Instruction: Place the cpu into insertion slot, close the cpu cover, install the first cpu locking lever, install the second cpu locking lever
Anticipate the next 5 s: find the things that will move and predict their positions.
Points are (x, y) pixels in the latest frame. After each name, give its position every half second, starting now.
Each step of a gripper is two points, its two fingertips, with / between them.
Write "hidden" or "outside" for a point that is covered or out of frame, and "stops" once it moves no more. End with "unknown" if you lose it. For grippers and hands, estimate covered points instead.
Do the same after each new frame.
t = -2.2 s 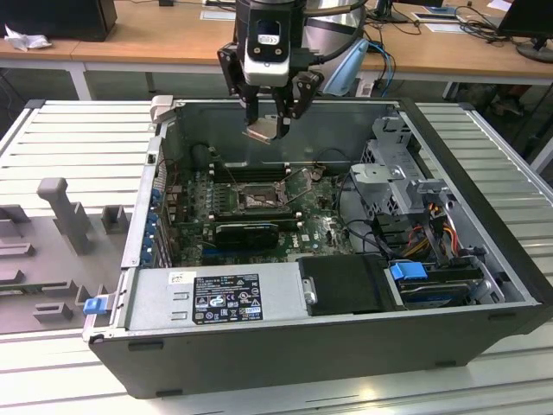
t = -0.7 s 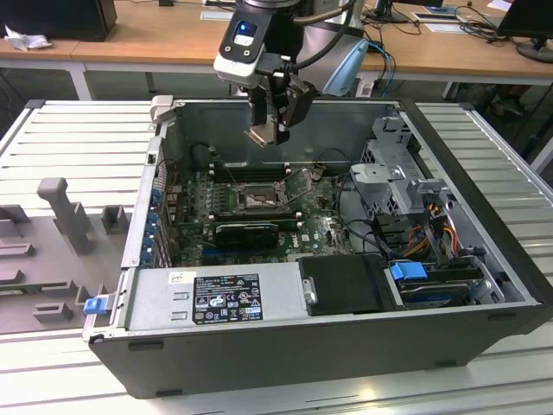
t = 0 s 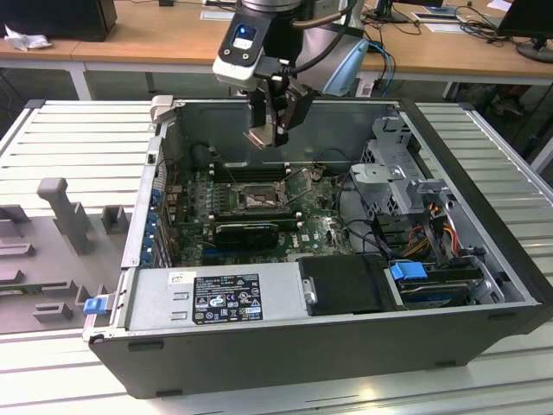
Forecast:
gripper: (278, 145)/(261, 129) (277, 146)/(263, 129) (277, 147)/(264, 129) (276, 148)/(266, 130) (276, 148)/(267, 130) (275, 149)/(268, 130) (275, 149)/(269, 131) (274, 150)/(270, 132) (273, 152)/(270, 134) (272, 155)/(271, 136) (272, 157)/(271, 138)

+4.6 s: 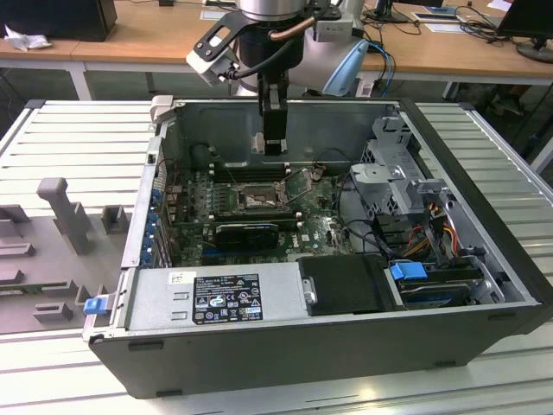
silver CPU chip: (270, 144) (270, 145) (270, 146) (270, 147) (270, 148) (270, 150) (270, 151) (270, 152) stops
gripper: (272, 155)/(271, 136) (272, 157)/(271, 138) (272, 159)/(270, 140) (272, 160)/(270, 141) (272, 160)/(270, 142) (272, 162)/(270, 143) (272, 163)/(270, 144) stops

